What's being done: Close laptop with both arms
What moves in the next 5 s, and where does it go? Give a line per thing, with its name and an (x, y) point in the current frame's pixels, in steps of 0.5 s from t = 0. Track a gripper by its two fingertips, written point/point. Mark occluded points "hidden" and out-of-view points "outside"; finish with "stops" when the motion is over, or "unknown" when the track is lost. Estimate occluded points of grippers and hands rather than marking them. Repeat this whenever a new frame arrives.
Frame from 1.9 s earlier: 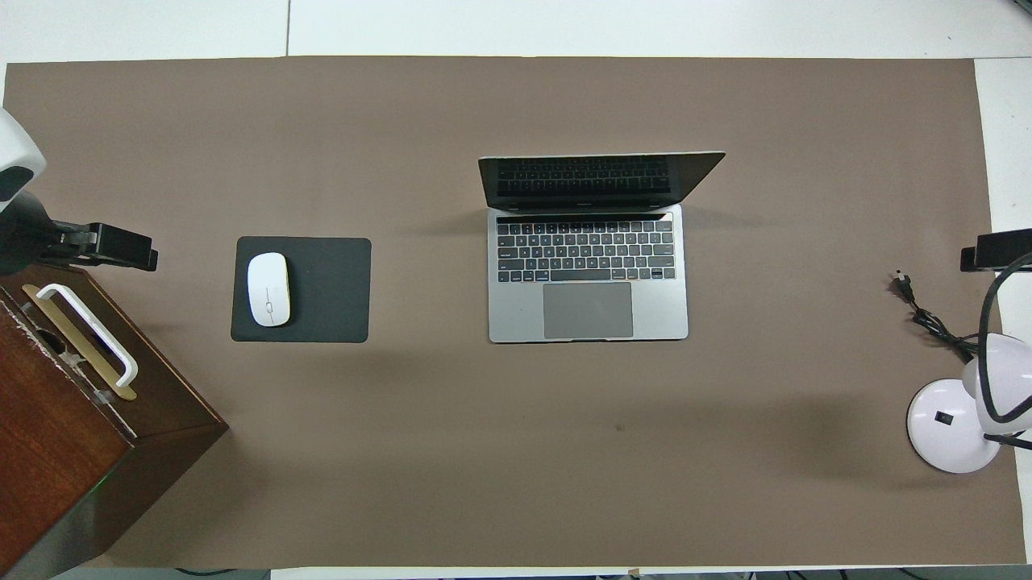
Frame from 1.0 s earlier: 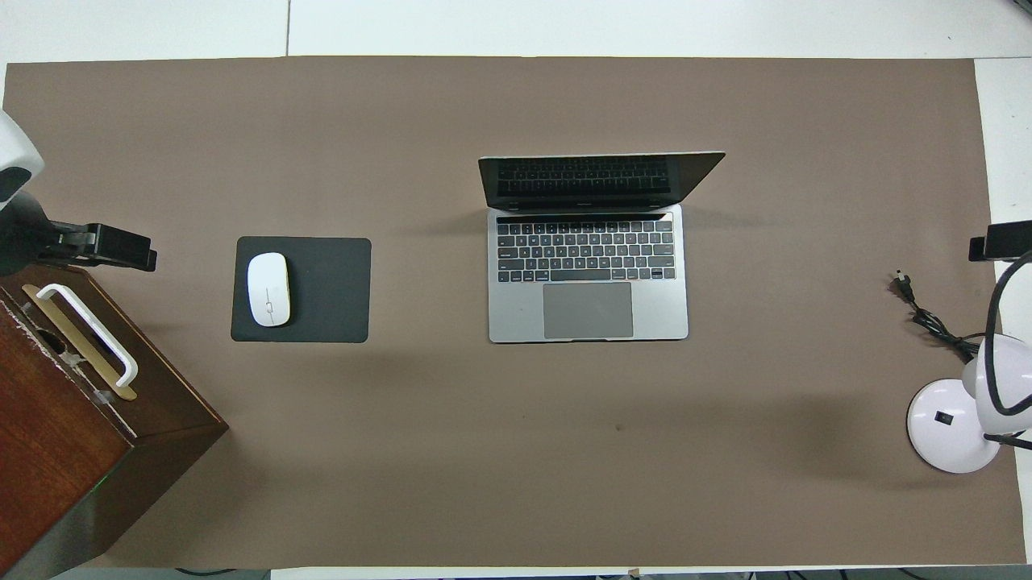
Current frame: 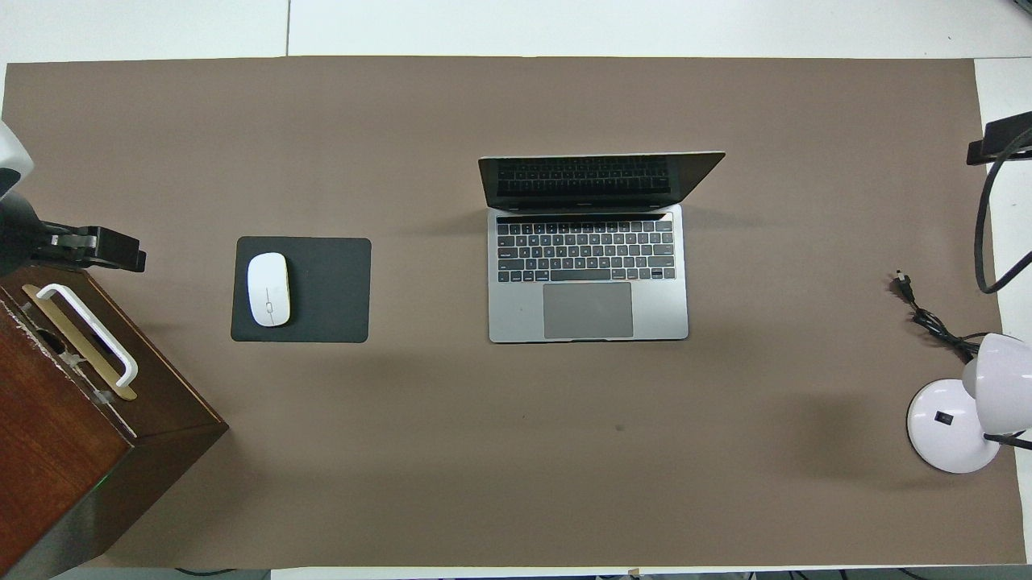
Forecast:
robot's left gripper: (135, 260)/(71, 259) (109, 251)/(108, 251) (194, 203)/(193, 203) (352, 218)/(351, 218) (443, 259)/(442, 258) (480, 270)/(479, 270) (494, 281)/(493, 281) (500, 290)/(499, 289) (504, 299)/(504, 299) (499, 306)/(498, 306) (502, 309)/(501, 309)
robot's right gripper: outside/(977, 151) (1012, 123)/(975, 119) (899, 76)/(898, 76) (768, 65)/(767, 65) (677, 88)/(676, 88) (651, 113)/(650, 113) (650, 132)/(649, 132) (648, 142)/(647, 142) (648, 143)/(647, 143) (636, 155)/(635, 155) (627, 182)/(627, 182)

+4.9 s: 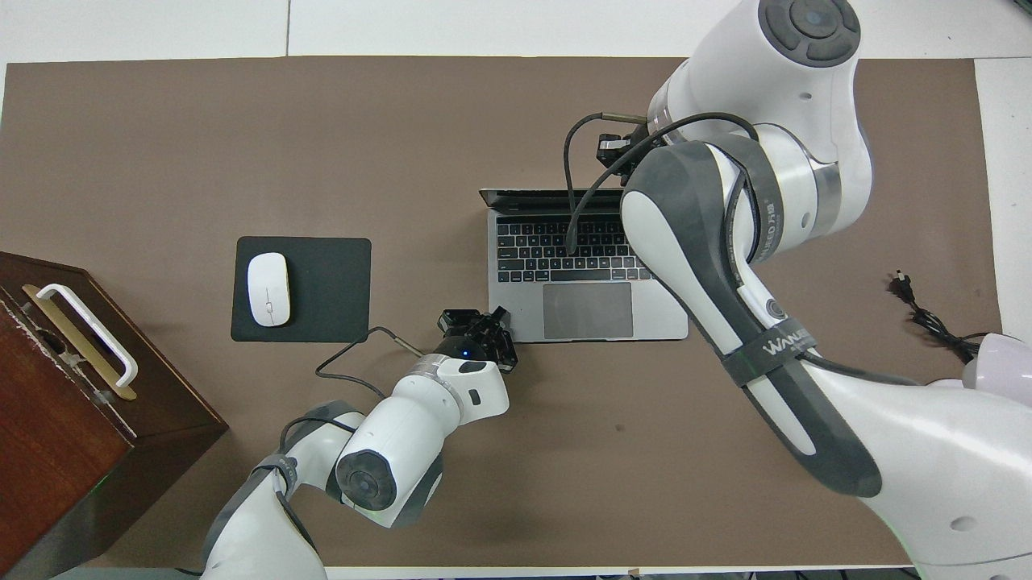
robot's right gripper: (628, 178)/(627, 177) (628, 223)/(627, 223) (626, 254)/(625, 254) (628, 286)/(628, 286) (615, 312)/(614, 312) (615, 320)/(615, 320) (618, 327)/(617, 327) (618, 330)/(618, 330) (615, 333)/(614, 332) (615, 329)/(614, 328) (650, 251)/(649, 251)

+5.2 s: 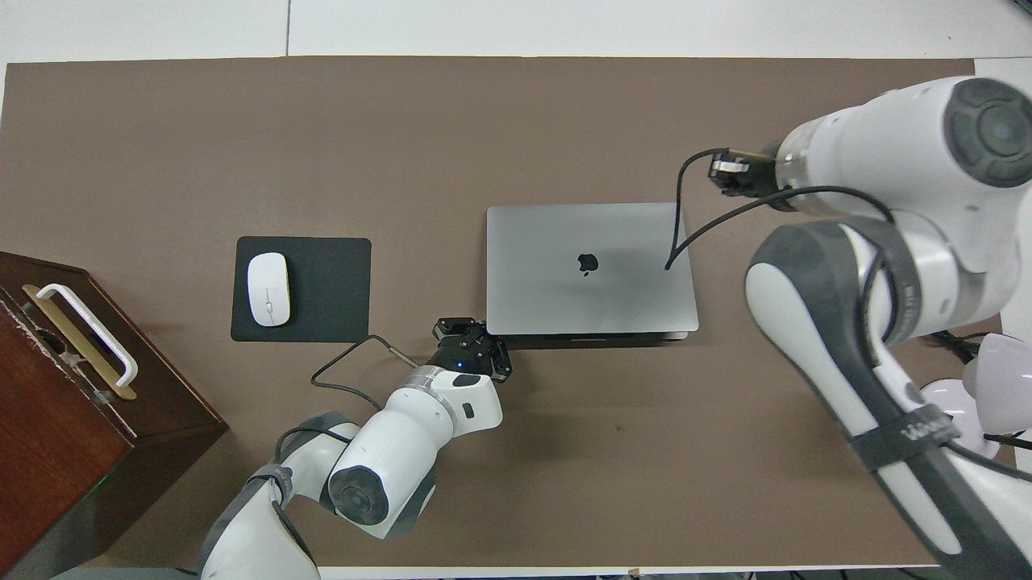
robot's left gripper: (496, 316)/(496, 316) (477, 325)/(476, 325) (427, 328)/(426, 328) (359, 313)/(358, 313) (288, 302)/(287, 302) (190, 292)/(190, 292) (118, 288)/(92, 281) (87, 285)/outside (50, 243)/outside (59, 228)/outside (63, 234)/outside
robot's right gripper: (737, 180)/(736, 180) (962, 134)/(905, 135) outside/(941, 184) (1012, 228)/(919, 226) (1024, 232)/(931, 227) (1018, 249)/(927, 241) (1012, 266)/(922, 259) (1011, 273)/(921, 269) stops

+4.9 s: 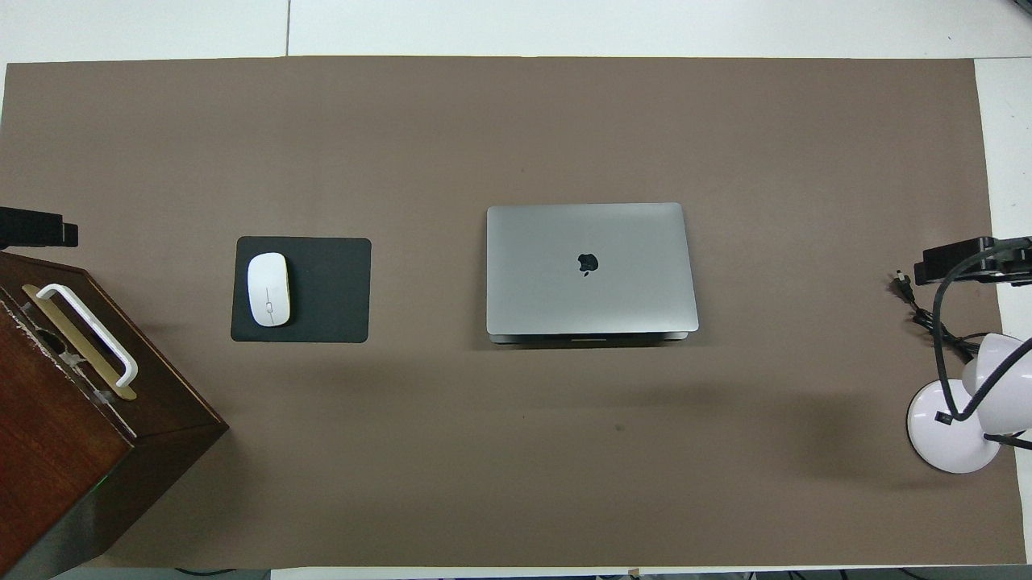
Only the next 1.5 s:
robot's left gripper: (64, 233)/outside (63, 234)/outside (69, 252)/outside (70, 254)/outside

